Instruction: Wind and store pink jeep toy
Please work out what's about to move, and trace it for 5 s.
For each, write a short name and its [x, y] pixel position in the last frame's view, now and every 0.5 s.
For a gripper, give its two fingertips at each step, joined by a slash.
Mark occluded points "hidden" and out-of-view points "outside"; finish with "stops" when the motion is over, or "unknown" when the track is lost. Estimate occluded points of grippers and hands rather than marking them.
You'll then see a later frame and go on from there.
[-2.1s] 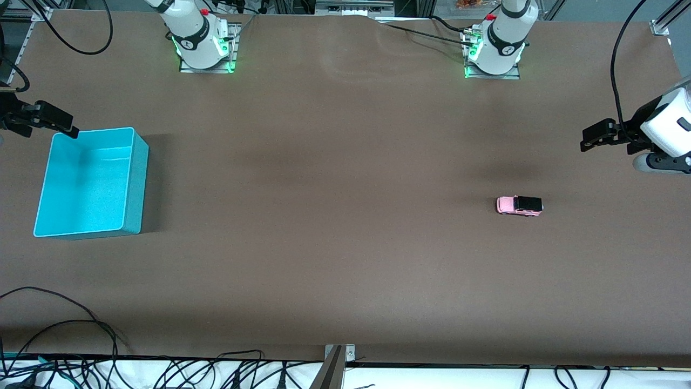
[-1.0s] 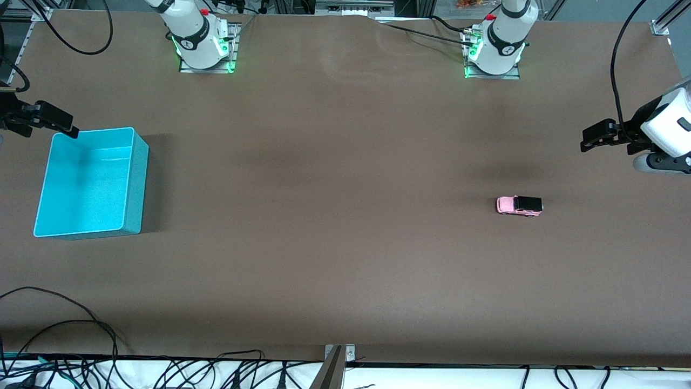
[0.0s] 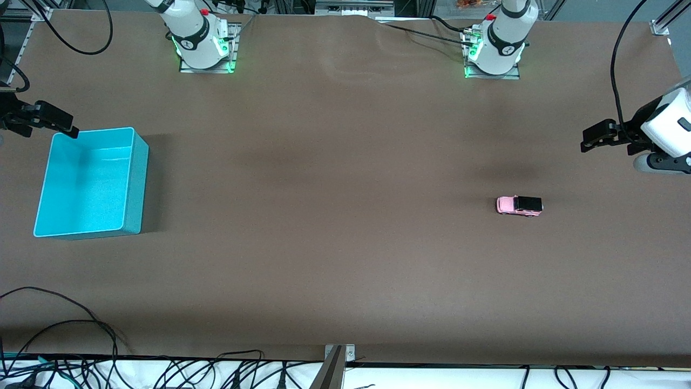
robot's left gripper: [584, 147]/[627, 150] [584, 147]/[627, 150] [584, 150]/[627, 153] [583, 153]/[626, 155] [583, 153]/[626, 156] [584, 154]/[627, 157] [585, 154]/[629, 157] [586, 160]/[627, 157] [575, 189]/[606, 168] [570, 217]/[583, 184] [550, 225]/[553, 194]

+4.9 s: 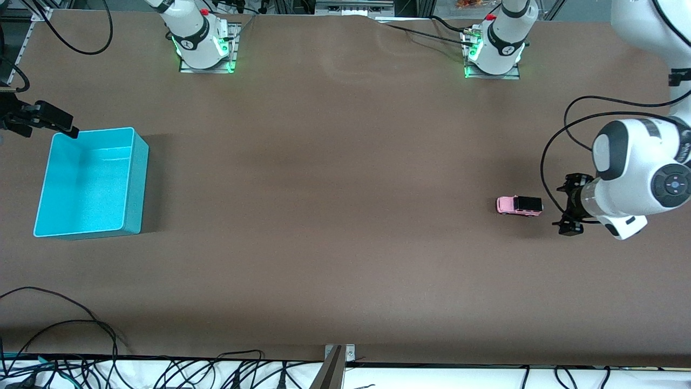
pink toy jeep: [519, 205] [519, 205] [519, 205] [519, 205] [519, 209] [497, 209] [489, 209] [502, 210] [528, 212] [539, 212] [540, 212]
robot's left gripper: [555, 223]/[558, 192] [538, 225]/[538, 196] [530, 220]/[529, 192] [526, 214]/[525, 195] [526, 215]/[525, 201] [501, 215]/[500, 201] [493, 216]/[492, 201] [507, 217]/[505, 202] [535, 218]/[534, 204] [553, 218]/[551, 204] [562, 229]/[558, 204]

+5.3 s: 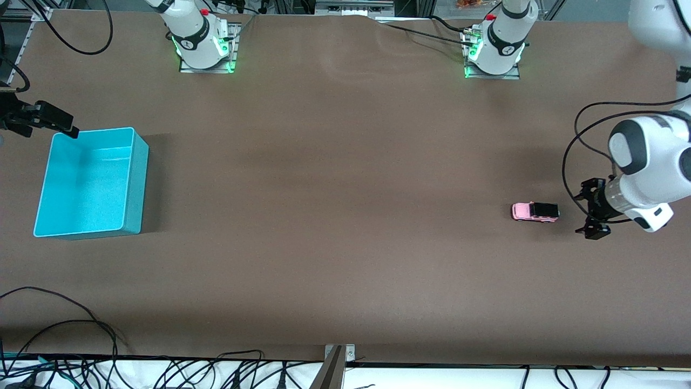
pink toy jeep: [536, 212] [503, 210] [457, 207] [397, 203] [331, 198] [270, 192] [224, 188] [200, 185] stops
robot's left gripper: [579, 231]/[577, 201] [602, 222]/[609, 192] [619, 213]/[644, 191] [624, 188]/[667, 185] [602, 166]/[648, 169] stops

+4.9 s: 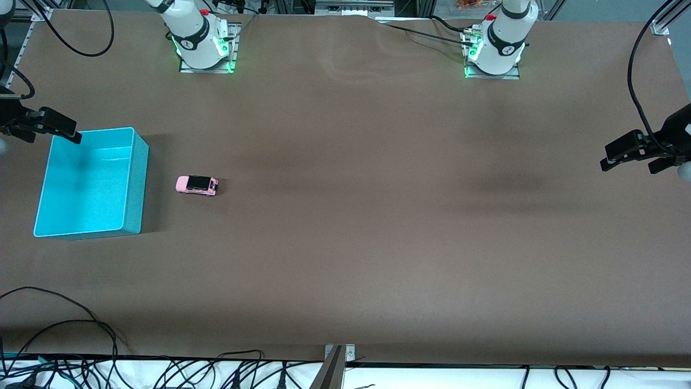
robot's right gripper: [36, 139]/[78, 140] [36, 139]/[78, 140] [61, 140]/[103, 142] [66, 147]/[106, 151] [64, 147]/[104, 150] [72, 146]/[111, 147] [98, 147]/[134, 148] [125, 142]/[158, 143] [158, 142]/[188, 144] [165, 142]/[192, 151] [169, 145]/[190, 161]

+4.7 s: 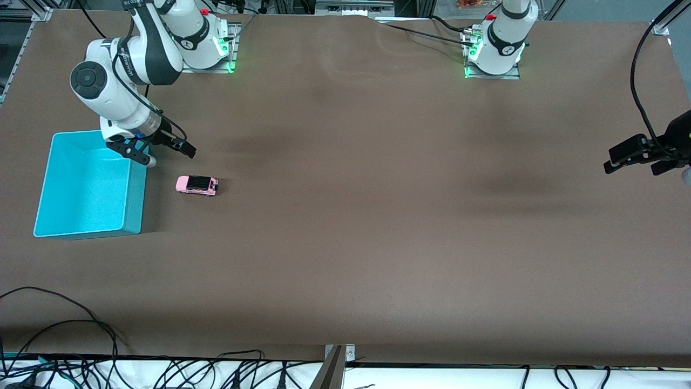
pink toy jeep: [198, 185] [198, 185] [198, 185] [198, 185] [198, 185] [198, 188] [194, 193] [181, 188] [148, 178] [110, 170] [101, 169]
robot's right gripper: [166, 143]/[191, 155] [173, 151]/[189, 171] [182, 168]/[185, 191] [189, 174]/[188, 199] [198, 173]/[199, 197] [199, 183]/[198, 196] [197, 187]/[197, 201] [181, 176]/[188, 188] [139, 170]/[151, 178] [96, 161]/[112, 165] [90, 162]/[107, 165]

